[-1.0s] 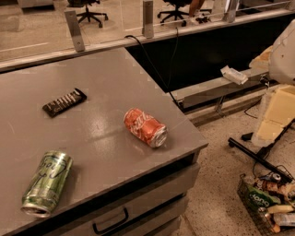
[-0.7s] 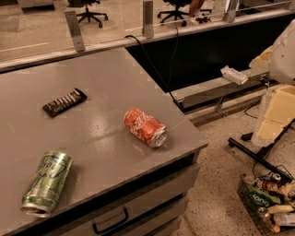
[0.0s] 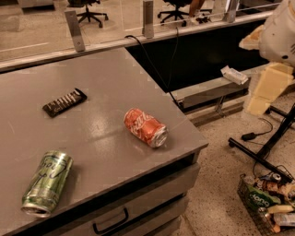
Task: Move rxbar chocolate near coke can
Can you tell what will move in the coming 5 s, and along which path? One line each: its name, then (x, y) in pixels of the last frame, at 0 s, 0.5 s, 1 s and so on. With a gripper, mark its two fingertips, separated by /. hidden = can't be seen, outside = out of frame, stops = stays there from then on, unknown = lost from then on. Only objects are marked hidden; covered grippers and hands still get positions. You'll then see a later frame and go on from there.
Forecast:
robot gripper with yellow fingers: (240, 45)/(248, 118) (216, 29)/(227, 96) (188, 27)/(198, 87) (164, 29)/(173, 82) (147, 31)/(154, 81) (127, 28)/(137, 78) (110, 29)/(122, 79) (99, 36)/(111, 84) (92, 47)/(103, 92) (83, 57)/(96, 99) (79, 61)/(92, 103)

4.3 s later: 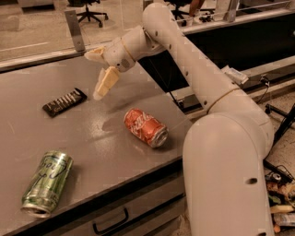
black rxbar chocolate bar: (65, 102) (65, 102) (65, 102) (65, 102) (65, 102) (62, 105) (62, 104) (64, 100) (71, 94) (88, 87) (102, 86)
robot gripper with yellow fingers: (85, 55)/(97, 97) (80, 60)/(93, 102) (75, 64)/(90, 106) (72, 68)/(87, 110) (70, 77)/(81, 111) (70, 87)/(76, 106) (70, 90)/(75, 103) (73, 88)/(77, 99) (80, 80)/(86, 91) (97, 74)/(104, 85) (111, 72)/(118, 84)

